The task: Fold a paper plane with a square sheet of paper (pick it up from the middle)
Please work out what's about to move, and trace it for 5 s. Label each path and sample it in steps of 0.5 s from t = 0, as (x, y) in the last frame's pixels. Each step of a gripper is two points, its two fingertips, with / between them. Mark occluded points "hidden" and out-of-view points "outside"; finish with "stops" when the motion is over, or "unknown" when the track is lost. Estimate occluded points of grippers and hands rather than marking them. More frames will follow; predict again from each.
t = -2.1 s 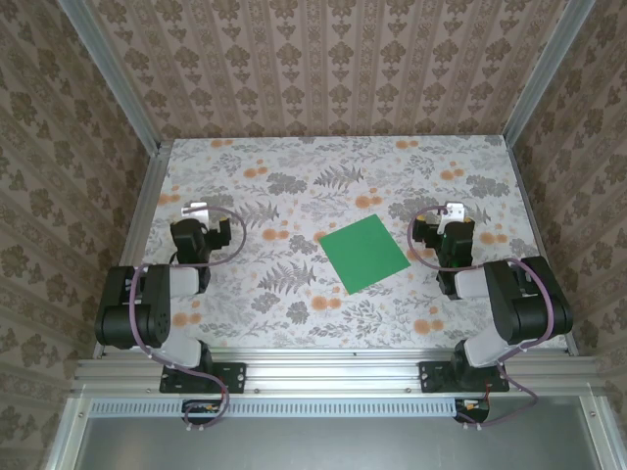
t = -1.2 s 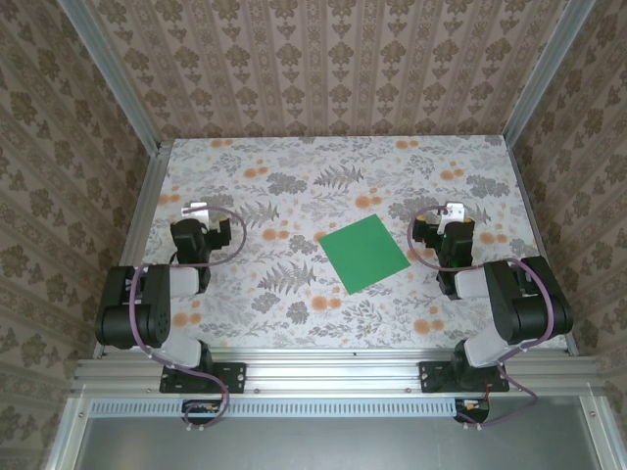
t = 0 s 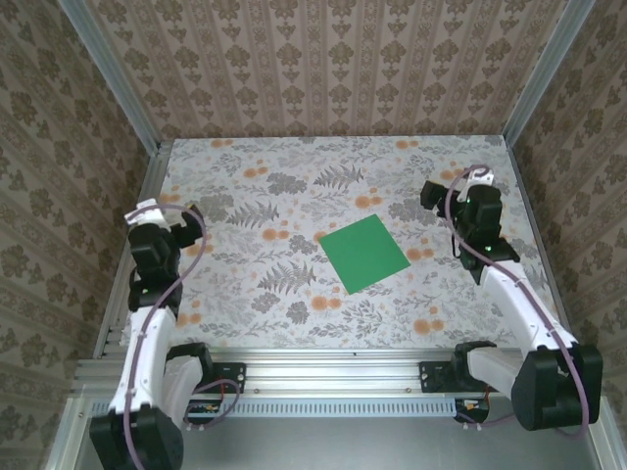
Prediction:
robot's left gripper: (151, 221)/(187, 208) (197, 267)/(220, 248) (231, 296)/(255, 282) (228, 298)/(253, 283) (240, 298)/(267, 286) (262, 273)/(293, 268) (250, 260)/(283, 256) (249, 261)/(281, 256) (274, 258)/(305, 254) stops
robot's right gripper: (431, 184)/(466, 193) (376, 239)/(396, 246) (358, 266)/(378, 269) (352, 277)/(371, 279) (334, 286)/(353, 287) (357, 261)/(378, 262) (367, 278)/(387, 278) (358, 257)/(386, 256) (344, 260)/(374, 256) (344, 266)/(374, 262) (341, 260)/(371, 256)

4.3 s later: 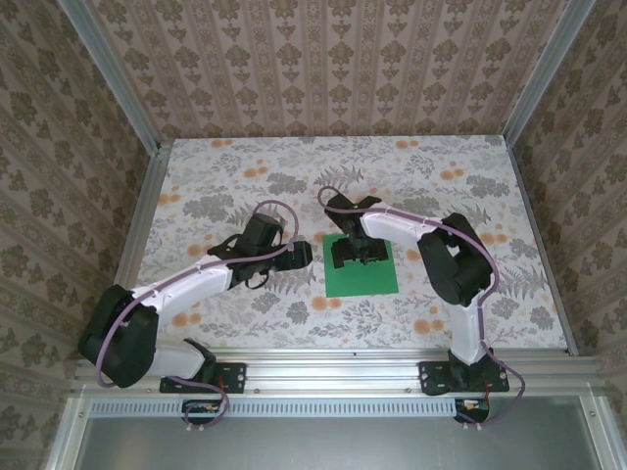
robot's right gripper: (344, 264)/(374, 260) (342, 264)/(372, 260) (340, 262)/(371, 259) (341, 264)/(370, 261) (344, 263)/(369, 261) (343, 263)/(371, 260) (341, 265)/(373, 261) (344, 265)/(371, 262) (341, 250)/(358, 249) (343, 260)/(373, 257) (344, 268)/(376, 264)

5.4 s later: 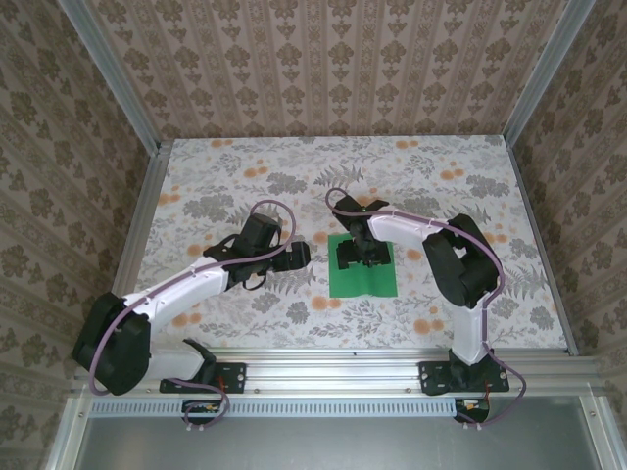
green paper sheet: (362, 265) (347, 256) (344, 261) (357, 267) stops
robot's left gripper: (272, 258)/(304, 254) (272, 258)/(304, 254) (274, 259)/(305, 255) (292, 265)/(321, 263) (305, 261)/(328, 259) (311, 258)/(328, 257) (314, 258)/(328, 257) (316, 258)/(330, 257) (317, 258)/(331, 257) (318, 258)/(331, 257) (325, 261)/(330, 260)
robot's right gripper: (347, 267)/(375, 265) (341, 256)/(356, 256) (343, 257)/(356, 263) (354, 264)/(375, 273) (367, 271)/(387, 277) (361, 265)/(380, 271) stops

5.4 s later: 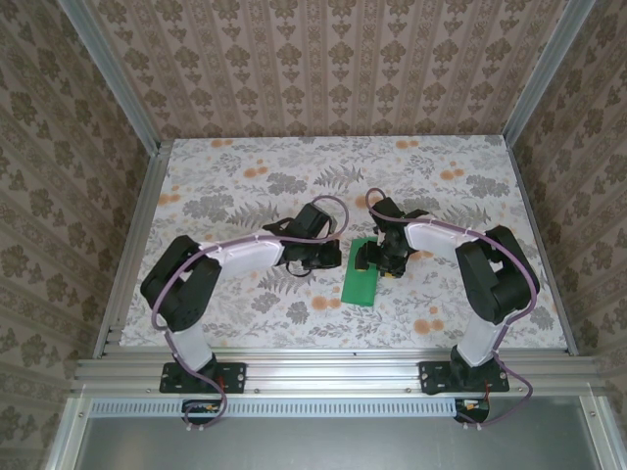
robot's left gripper: (338, 262)/(338, 262) (349, 264)/(350, 264) (351, 269)/(351, 269) stops
robot's right gripper: (361, 270)/(382, 275) (361, 270)/(382, 275) (361, 269)/(382, 275) (366, 270)/(385, 275) (369, 262)/(387, 267) (368, 267)/(371, 268) (372, 275)/(377, 277) (370, 276)/(375, 279) (373, 288)/(378, 290) (371, 295)/(376, 298) (369, 291)/(374, 294)

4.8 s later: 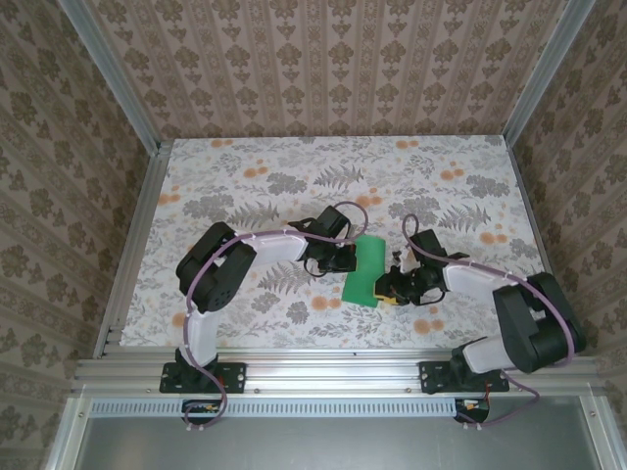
robot's right gripper: (373, 295)/(378, 298) (369, 300)/(374, 303) (368, 295)/(373, 298) (371, 299)/(376, 302) (369, 278)/(374, 281) (371, 261)/(376, 265) (375, 263)/(380, 267) (374, 257)/(379, 260) (377, 243)/(382, 247) stops

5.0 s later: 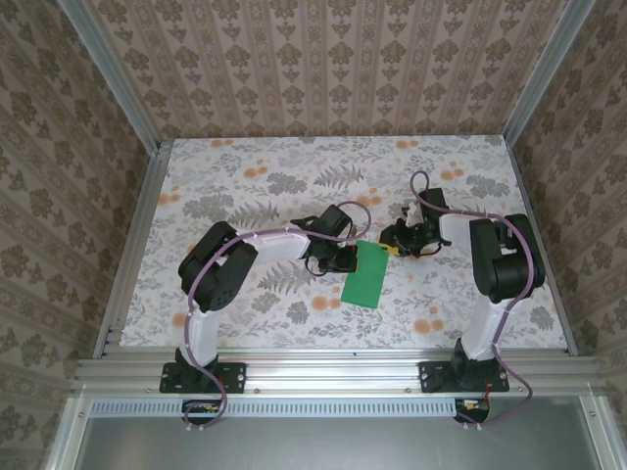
robot's right gripper: (378, 244)/(383, 248) (381, 235)/(386, 239) (380, 245)/(384, 249) (381, 242)/(386, 246) (382, 244)/(387, 248) (377, 257)/(382, 261) (379, 268)/(385, 273) (369, 285)/(375, 289) (366, 292)/(371, 295) (364, 297)/(370, 300) (368, 303)/(376, 307)

